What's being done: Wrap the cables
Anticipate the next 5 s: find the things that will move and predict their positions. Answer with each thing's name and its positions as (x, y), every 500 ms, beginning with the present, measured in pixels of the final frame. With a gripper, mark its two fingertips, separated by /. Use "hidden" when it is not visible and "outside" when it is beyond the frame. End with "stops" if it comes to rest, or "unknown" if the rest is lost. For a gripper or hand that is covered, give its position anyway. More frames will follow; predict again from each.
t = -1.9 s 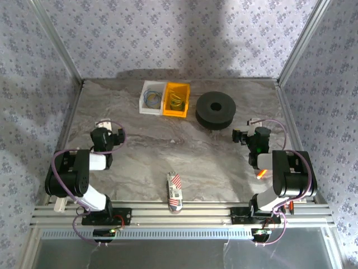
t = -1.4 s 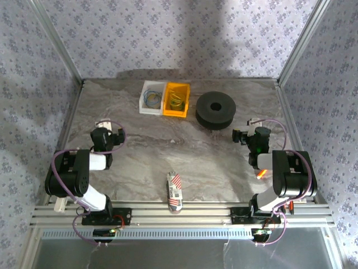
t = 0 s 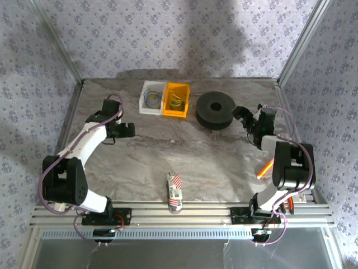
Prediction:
dark grey spool: (215, 110) (215, 110) (209, 116) (196, 131) (183, 146) stops
robot's left gripper: (110, 133)/(130, 132) (109, 134)/(129, 132) (108, 136)/(129, 134) (109, 137)/(129, 135) (114, 138)/(134, 137) (115, 138)/(135, 137) stops
robot's right gripper: (234, 110)/(243, 120) (223, 107)/(229, 114) (229, 104)/(229, 104) (225, 120)/(225, 120) (195, 138)/(195, 138) (195, 139)/(195, 139) (194, 141)/(207, 145) (187, 107)/(203, 101) (169, 97)/(181, 88) (170, 103)/(176, 99) (174, 96)/(174, 96)

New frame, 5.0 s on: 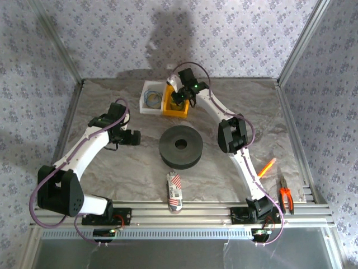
yellow cable: (177, 100) (177, 100) (177, 100) (177, 100) (176, 97) (175, 93) (174, 86) (174, 96) (175, 117) (176, 123) (175, 130)
robot's left gripper: (115, 140)/(136, 140) (116, 140)/(136, 140) (116, 139)/(136, 139) (116, 139)/(136, 139) (116, 139)/(136, 140) (116, 139)/(136, 140) (116, 139)/(136, 139) (123, 134)/(143, 135) (148, 123)/(160, 132) (153, 129)/(162, 141) (158, 133)/(164, 143)
robot's right gripper: (174, 96)/(174, 96) (174, 82)/(174, 82) (168, 91)/(177, 85) (168, 95)/(175, 90) (170, 97)/(174, 95) (171, 94)/(172, 93) (170, 78)/(170, 78) (172, 88)/(172, 88) (178, 112)/(178, 112) (179, 114)/(179, 114) (175, 121)/(175, 121)

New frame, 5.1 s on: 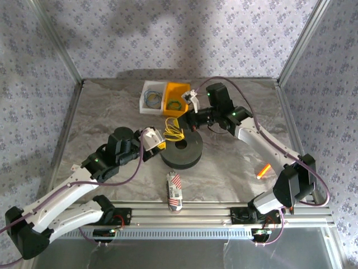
yellow cable: (174, 132) (172, 133) (174, 132) (175, 128) (177, 124) (178, 120) (181, 119) (179, 110) (178, 99) (177, 104) (170, 117)
robot's left gripper: (158, 132)/(164, 142) (161, 134)/(163, 138) (162, 136)/(162, 137) (157, 136)/(157, 136) (130, 123)/(130, 123) (105, 116)/(105, 116) (98, 115)/(98, 115) (105, 107)/(105, 107) (131, 98)/(131, 98) (110, 95)/(110, 95) (87, 98)/(87, 98)
robot's right gripper: (174, 123)/(174, 123) (171, 125)/(172, 125) (175, 122)/(175, 122) (190, 115)/(191, 115) (232, 114)/(232, 114) (260, 124)/(260, 124) (278, 125)/(278, 126) (257, 120)/(257, 120) (238, 117)/(238, 117) (255, 124)/(256, 124) (271, 130)/(271, 130)

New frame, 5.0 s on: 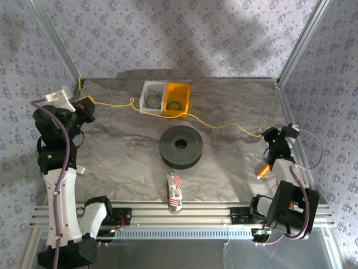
yellow cable: (171, 117) (157, 120) (154, 119) (160, 113) (170, 108) (171, 110) (173, 110) (173, 111) (176, 115) (184, 120) (191, 123)
robot's left gripper: (90, 97)/(90, 97) (63, 102)/(64, 102) (59, 99)/(59, 99) (74, 94)/(75, 93) (90, 98)/(90, 98) (100, 96)/(100, 96) (107, 97)/(107, 97) (109, 98)/(109, 98) (109, 99)/(109, 99) (113, 99)/(114, 99) (124, 98)/(124, 98)
robot's right gripper: (270, 130)/(270, 130) (271, 132)/(271, 133) (270, 133)/(270, 133) (262, 129)/(262, 129) (250, 114)/(258, 123) (211, 108)/(223, 104) (164, 113)/(170, 100) (144, 114)/(146, 105) (150, 115)/(150, 114) (150, 112)/(150, 112) (151, 111)/(151, 110)

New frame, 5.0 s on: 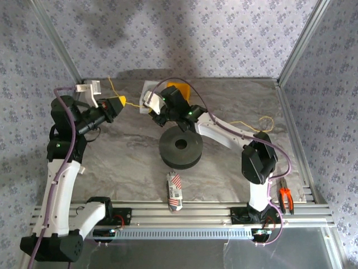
yellow cable: (191, 123) (185, 124) (178, 124) (171, 125) (168, 126) (192, 133) (206, 135) (198, 134) (191, 134) (185, 134) (178, 128)
robot's left gripper: (124, 98)/(124, 98) (118, 87)/(118, 87) (105, 86)/(105, 86) (97, 89)/(97, 89) (93, 94)/(93, 93) (52, 81)/(52, 81) (84, 91)/(94, 88) (113, 117)/(123, 113) (118, 113)/(120, 112) (111, 110)/(111, 110) (106, 105)/(106, 105)
robot's right gripper: (151, 111)/(151, 110) (147, 115)/(147, 114) (144, 122)/(144, 122) (140, 126)/(140, 126) (141, 127)/(141, 126) (169, 146)/(169, 146) (168, 140)/(168, 139) (161, 140)/(162, 140) (159, 142)/(159, 141) (156, 142)/(157, 124) (127, 142)/(129, 123)

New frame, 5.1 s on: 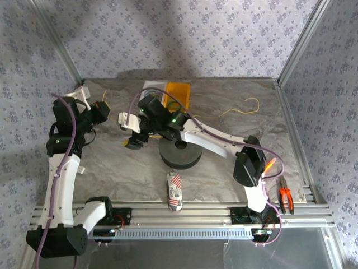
dark grey spool: (181, 147) (181, 147) (181, 147) (181, 147) (181, 147) (176, 143) (148, 141) (129, 139) (124, 137) (118, 135) (119, 134)
yellow cable: (176, 126) (179, 122) (193, 114) (193, 114) (196, 115) (197, 116) (198, 116) (198, 117) (198, 118) (197, 118) (196, 123)
robot's left gripper: (107, 105)/(107, 105) (99, 110)/(114, 104) (127, 147)/(141, 144) (154, 146)/(167, 143) (165, 143)/(173, 140) (172, 135)/(172, 135) (144, 127)/(145, 127) (132, 131)/(133, 131) (126, 125)/(127, 125) (122, 122)/(123, 122) (117, 120)/(126, 120)
robot's right gripper: (124, 143)/(126, 126) (132, 129)/(132, 128) (149, 110)/(150, 110) (149, 112)/(149, 111) (152, 115)/(152, 114) (154, 113)/(154, 112) (155, 113)/(155, 113) (155, 114)/(156, 114) (156, 115)/(156, 115) (155, 116)/(155, 116) (154, 122)/(155, 122)

